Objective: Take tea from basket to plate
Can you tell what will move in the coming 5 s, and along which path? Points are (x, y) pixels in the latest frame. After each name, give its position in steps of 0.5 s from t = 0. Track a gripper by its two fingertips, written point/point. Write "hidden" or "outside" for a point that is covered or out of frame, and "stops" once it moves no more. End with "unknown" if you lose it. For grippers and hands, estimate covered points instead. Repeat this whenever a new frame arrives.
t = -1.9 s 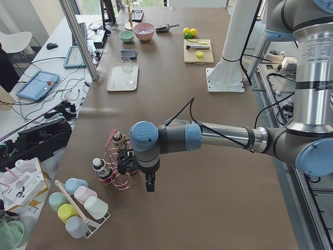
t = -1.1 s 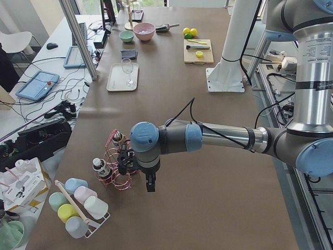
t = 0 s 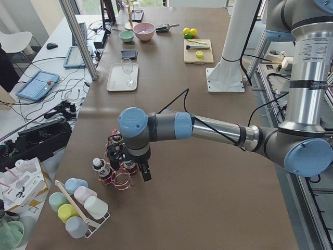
copper wire bottle basket: (121, 162) (121, 162) (121, 162) (121, 162) (121, 162) (121, 162) (121, 162) (121, 162) (121, 162) (121, 162) (124, 154)
tea bottle with white cap: (120, 143) (120, 143) (120, 143) (120, 143) (120, 143) (120, 143) (120, 143) (120, 143) (120, 143) (120, 143) (122, 135)
tea bottle with white cap: (102, 171) (102, 171) (102, 171) (102, 171) (102, 171) (102, 171) (102, 171) (102, 171) (102, 171) (102, 171) (106, 162)
tea bottle with white cap: (129, 162) (129, 162) (129, 162) (129, 162) (129, 162) (129, 162) (129, 162) (129, 162) (129, 162) (129, 162) (132, 153)
robot's left gripper: (147, 178)/(141, 159) (132, 157)/(124, 140) (122, 148)/(110, 133) (108, 145)/(96, 132) (109, 145)/(94, 135) (121, 150)/(105, 140) (119, 153)/(103, 144) (116, 150)/(102, 143) (116, 148)/(103, 142) (111, 146)/(106, 143) (112, 144)/(108, 142)
robot's right gripper: (164, 7)/(164, 2) (162, 6)/(162, 1) (159, 5)/(158, 0) (156, 6)/(155, 1) (154, 8)/(152, 3) (154, 14)/(151, 9) (152, 18)/(148, 14) (151, 21)/(147, 17) (152, 24)/(146, 20) (153, 26)/(147, 23) (155, 28)/(149, 25)

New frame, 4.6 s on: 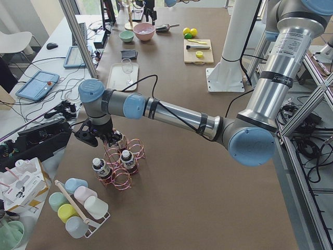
copper wire bottle basket: (121, 162) (124, 153) (128, 144) (132, 134) (141, 117) (150, 100) (154, 89) (155, 82) (156, 74) (158, 72) (160, 70)
tea bottle with white cap: (120, 143) (122, 134) (124, 125) (126, 116) (135, 101) (144, 87) (148, 77) (148, 70) (149, 62) (151, 61) (153, 60)
tea bottle with white cap: (102, 171) (107, 161) (111, 151) (116, 141) (127, 124) (139, 107) (144, 96) (146, 88) (147, 81) (150, 79) (153, 77)
tea bottle with white cap: (129, 162) (132, 152) (135, 141) (138, 130) (147, 113) (156, 96) (160, 85) (160, 78) (161, 71) (164, 69) (166, 67)
robot's left gripper: (111, 146)/(106, 143) (112, 143)/(108, 141) (117, 131)/(113, 129) (123, 111)/(119, 110) (130, 84)/(126, 83) (144, 71)/(140, 71) (149, 62)/(145, 62) (149, 54)/(145, 54) (152, 51)/(148, 51) (149, 45)/(146, 45) (159, 44)/(155, 44)
robot's right gripper: (153, 26)/(147, 23) (155, 28)/(149, 25) (157, 29)/(151, 26) stops

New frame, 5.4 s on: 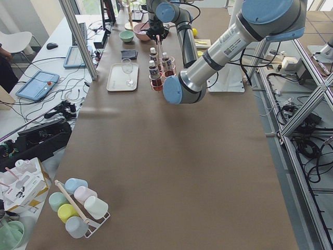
copper wire bottle basket: (162, 69) (165, 71) (167, 73) (165, 73) stops
tea bottle with white cap: (155, 60) (158, 62) (160, 64) (158, 63) stops
robot's left gripper: (161, 45)/(157, 45) (162, 48)/(158, 48) (163, 50)/(160, 50) (164, 47)/(161, 48) (162, 52)/(159, 52) (161, 53)/(158, 54) (162, 52)/(159, 52) stops
robot's right gripper: (159, 29)/(154, 26) (159, 29)/(154, 26) (160, 29)/(154, 26) (160, 29)/(154, 26) (160, 29)/(154, 26) (159, 28)/(153, 25) (157, 26)/(151, 22) (151, 26)/(145, 22) (153, 37)/(146, 34) (155, 48)/(147, 45) (158, 53)/(150, 50)

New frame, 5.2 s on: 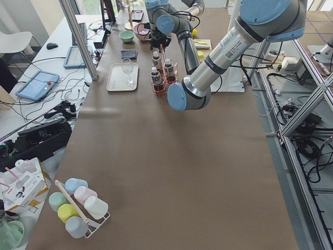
tea bottle with white cap: (158, 64) (158, 64) (158, 64) (158, 64) (158, 64) (158, 63) (159, 62) (159, 59) (159, 56) (154, 48) (146, 43)
robot's right gripper: (159, 54)/(151, 51) (159, 55)/(152, 53) (158, 55)/(153, 54) (157, 56)/(153, 55) (158, 57)/(154, 55) (158, 57)/(154, 55) (159, 55)/(155, 54) (160, 53)/(156, 52) (159, 45)/(155, 44) (154, 34)/(151, 34) (144, 25)/(141, 24)

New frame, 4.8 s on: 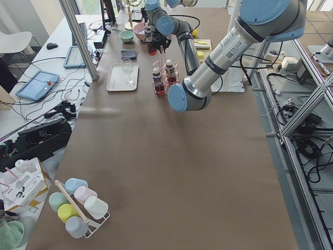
copper wire bottle basket: (165, 74) (161, 74) (157, 74) (156, 76) (153, 84) (149, 98) (147, 116) (145, 134) (139, 144) (131, 152) (124, 153)
tea bottle with white cap: (150, 42) (137, 44) (124, 46) (116, 51) (117, 56) (118, 58) hidden hidden hidden (118, 61) (119, 61)
tea bottle with white cap: (158, 82) (154, 82) (150, 82) (148, 84) (144, 93) (139, 106) (134, 124) (130, 141) (123, 152) (115, 160) (109, 162)
tea bottle with white cap: (171, 73) (167, 73) (163, 72) (162, 73) (159, 83) (156, 97) (153, 114) (151, 131) (145, 141) (137, 149) (131, 150)
robot's left gripper: (164, 53)/(161, 53) (163, 53)/(160, 53) (158, 52)/(155, 53) (154, 53)/(151, 53) (152, 62)/(149, 62) (146, 78)/(142, 78) (144, 101)/(140, 100) (141, 116)/(137, 116) (138, 125)/(134, 125) (128, 133)/(124, 133) (122, 137)/(118, 138)
robot's right gripper: (149, 27)/(146, 27) (132, 25)/(129, 23) (116, 31)/(113, 29) (114, 42)/(112, 40) (115, 47)/(113, 45) (116, 49)/(114, 47) (117, 51)/(115, 49) (117, 51)/(115, 49) (118, 52)/(116, 50) (119, 51)/(117, 49) (122, 50)/(117, 45)

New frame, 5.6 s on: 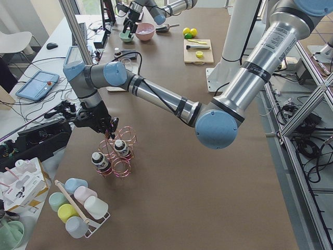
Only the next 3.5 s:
robot's left gripper: (114, 138)/(110, 139) (114, 141)/(103, 141) (115, 133)/(98, 134) (114, 118)/(95, 120) (137, 101)/(119, 101) (154, 113)/(140, 107) (164, 149)/(157, 136) (166, 180)/(163, 163)
robot's right gripper: (129, 38)/(123, 33) (136, 24)/(131, 20) (149, 14)/(147, 10) (159, 7)/(159, 2) (165, 7)/(165, 3) stops

